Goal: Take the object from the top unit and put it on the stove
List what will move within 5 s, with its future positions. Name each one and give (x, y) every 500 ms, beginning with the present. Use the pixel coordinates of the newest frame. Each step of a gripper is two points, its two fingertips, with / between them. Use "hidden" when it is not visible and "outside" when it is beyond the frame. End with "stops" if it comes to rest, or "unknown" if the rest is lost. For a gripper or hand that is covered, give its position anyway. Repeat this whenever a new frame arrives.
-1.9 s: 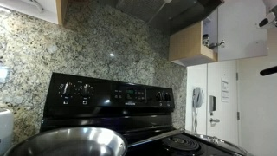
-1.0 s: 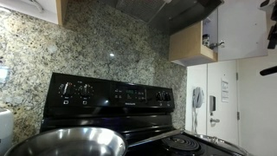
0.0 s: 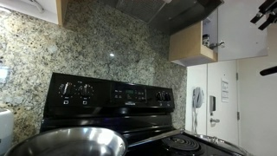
gripper: (259, 29)/(252, 23) (258, 27)/(250, 21) (260, 28)/(252, 23) (249, 28)/(243, 24) (242, 31)/(236, 28) (237, 34)/(231, 32) (235, 35)/(228, 33) (231, 38)/(224, 36) (222, 39)/(215, 37) (220, 39)/(213, 37) (220, 39)/(212, 38)

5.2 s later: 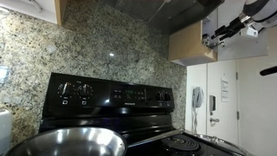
gripper: (220, 39)/(212, 38) (218, 41)/(210, 39) (216, 42)/(208, 40) (214, 40)/(207, 37) stops

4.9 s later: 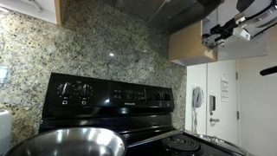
gripper: (215, 40)/(207, 37) (215, 40)/(207, 37) (213, 40)/(207, 38) (210, 40)/(209, 40) (213, 40)/(208, 39) (216, 40)/(208, 38) (217, 40)/(209, 39) (215, 38)/(208, 38) (214, 38)/(207, 38) (212, 35)/(205, 37) (209, 34)/(203, 36)

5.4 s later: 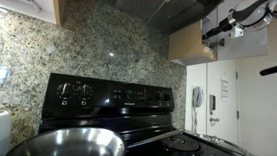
spice jar with black lid: (206, 40) (206, 39) (206, 38) (206, 39) (208, 40) (212, 41) (213, 43) (212, 43) (211, 43) (210, 40) (213, 36)
gripper: (207, 37)/(203, 38) (208, 37)/(204, 38) (207, 32)/(204, 33) (209, 35)/(204, 36) (210, 35)/(206, 36) (214, 36)/(210, 37) (215, 37)/(212, 39) (214, 38)/(210, 40) (212, 37)/(209, 39) (211, 34)/(207, 36) (215, 31)/(211, 33)

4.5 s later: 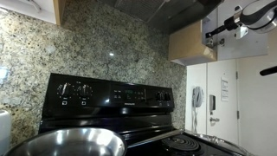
spice jar with black lid: (209, 40) (213, 37) (218, 32) (222, 28) (223, 26) (220, 27) (217, 28) (214, 31) (211, 36) (207, 34) (203, 29)
gripper: (211, 34)/(207, 36) (215, 31)/(211, 33) (218, 26)/(215, 28) (226, 20)/(222, 23) (224, 20)/(220, 22) (216, 21)/(214, 22) (216, 22)/(214, 23) (214, 25)/(213, 26) (210, 31)/(210, 32) (205, 27)/(205, 28) (199, 21)/(201, 21)

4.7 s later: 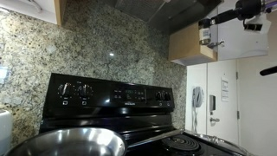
spice jar with black lid: (205, 32) (202, 27) (199, 23) (196, 32) (190, 41) (185, 44) (184, 43) (184, 43) (184, 43) (184, 43) (181, 44)
gripper: (202, 25)/(203, 26) (197, 16)/(199, 16) (196, 16)/(198, 16) (193, 25)/(195, 26) (185, 34)/(188, 35) (180, 36)/(183, 37) (180, 36)/(183, 37) (180, 36)/(183, 37) (180, 36)/(183, 37) (180, 36)/(183, 37) (177, 36)/(180, 36)

